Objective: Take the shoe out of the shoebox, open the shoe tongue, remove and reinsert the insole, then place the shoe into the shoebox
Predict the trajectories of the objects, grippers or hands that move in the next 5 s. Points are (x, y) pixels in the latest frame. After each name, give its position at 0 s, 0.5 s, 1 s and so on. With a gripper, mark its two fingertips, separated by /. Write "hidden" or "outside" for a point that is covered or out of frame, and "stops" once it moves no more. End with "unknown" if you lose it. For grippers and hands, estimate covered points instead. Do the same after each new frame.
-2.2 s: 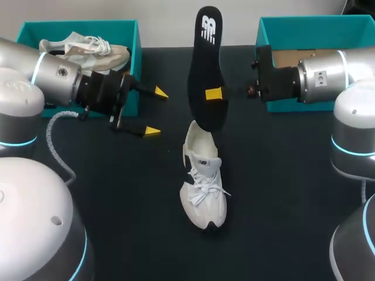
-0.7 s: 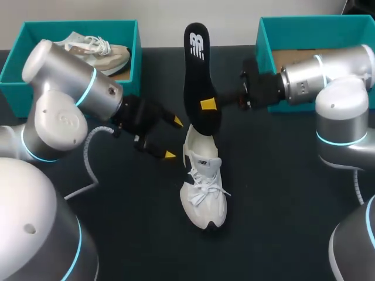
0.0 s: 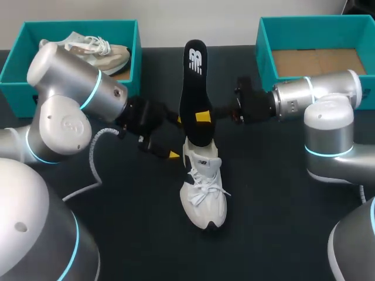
black insole with white logo: (196, 96) (197, 103) (197, 112) (196, 121) (198, 126) (200, 125) (200, 128) (201, 132) (201, 138) (200, 142) (200, 148)
robot's right gripper: (196, 120)/(196, 120) (196, 126)/(196, 126) (197, 135)/(197, 135) (197, 146)/(197, 146) (197, 151)/(197, 151) (197, 146)/(198, 143) (199, 136)/(199, 136) (199, 150)/(199, 149) (198, 151)/(198, 150) (201, 137)/(201, 137) (198, 147)/(198, 147)

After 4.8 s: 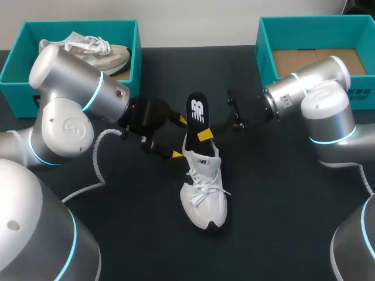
black insole with white logo: (200, 144) (199, 155) (200, 154) (200, 159) (200, 164) (200, 165) (201, 171) (201, 173) stops
robot's right gripper: (199, 141)/(199, 141) (198, 153)/(198, 153) (199, 144)/(199, 143) (198, 148)/(198, 147) (199, 155)/(199, 155) (200, 142)/(200, 142) (198, 148)/(198, 148) (198, 150)/(198, 150) (200, 135)/(201, 134) (196, 112)/(197, 111) (209, 102)/(209, 102)

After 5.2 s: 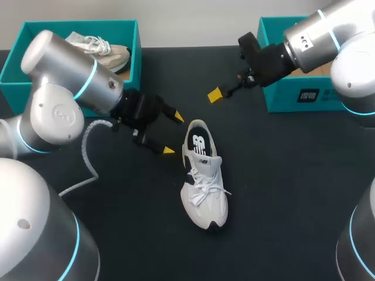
robot's left gripper: (179, 126)/(171, 153) (156, 102)/(145, 129) (145, 90)/(134, 118) (141, 86)/(130, 114) stops
robot's right gripper: (210, 103)/(210, 103) (212, 106)/(212, 106) (202, 129)/(202, 129) (198, 132)/(198, 132) (201, 136)/(201, 136) (199, 151)/(199, 151) (200, 159)/(200, 159) (199, 155)/(199, 155) (200, 150)/(200, 150) (200, 145)/(200, 145) (198, 150)/(198, 150)

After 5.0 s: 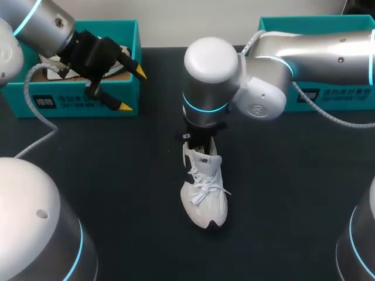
robot's right gripper: (198, 150)/(198, 150) (203, 153)/(203, 153) (203, 159)/(207, 158) (187, 161)/(214, 160) (187, 164)/(219, 164) (186, 169)/(220, 170) (195, 165)/(211, 166) (198, 157)/(207, 156) (198, 157)/(203, 157) (205, 157)/(206, 157) (206, 157)/(209, 157)

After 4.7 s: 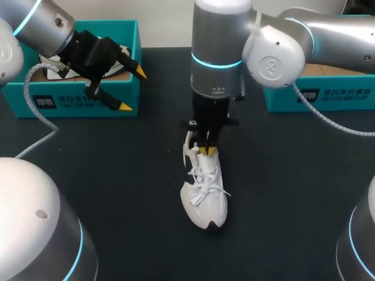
white sneaker: (204, 177) (204, 177) (204, 177) (204, 177) (204, 177) (204, 177) (203, 169) (211, 144) (218, 125) (222, 117) (251, 100)
black insole with white logo: (203, 176) (203, 176) (203, 176) (203, 176) (203, 176) (203, 176) (203, 168) hidden hidden hidden hidden
robot's right gripper: (204, 156)/(206, 156) (204, 146)/(214, 143) (194, 143)/(216, 124) (199, 143)/(208, 118) (196, 144)/(201, 120) (201, 139)/(203, 129) (201, 135)/(202, 132) (203, 105)/(204, 101) (204, 74)/(205, 70) (205, 73)/(205, 69) (232, 58)/(232, 55)

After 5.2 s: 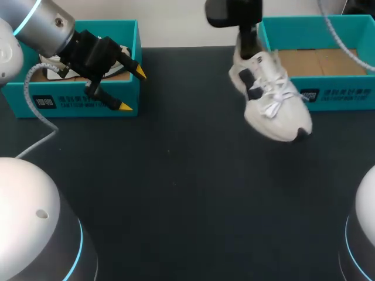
white sneaker: (268, 90) (294, 81) (321, 72) (353, 62) (374, 52) (373, 53) (363, 51) (350, 42) (342, 38) (338, 41) (335, 46)
robot's right gripper: (250, 51)/(249, 47) (295, 36)/(294, 33) (308, 34)/(308, 30) (332, 31)/(332, 28) (374, 24)/(373, 21) outside outside outside outside outside outside

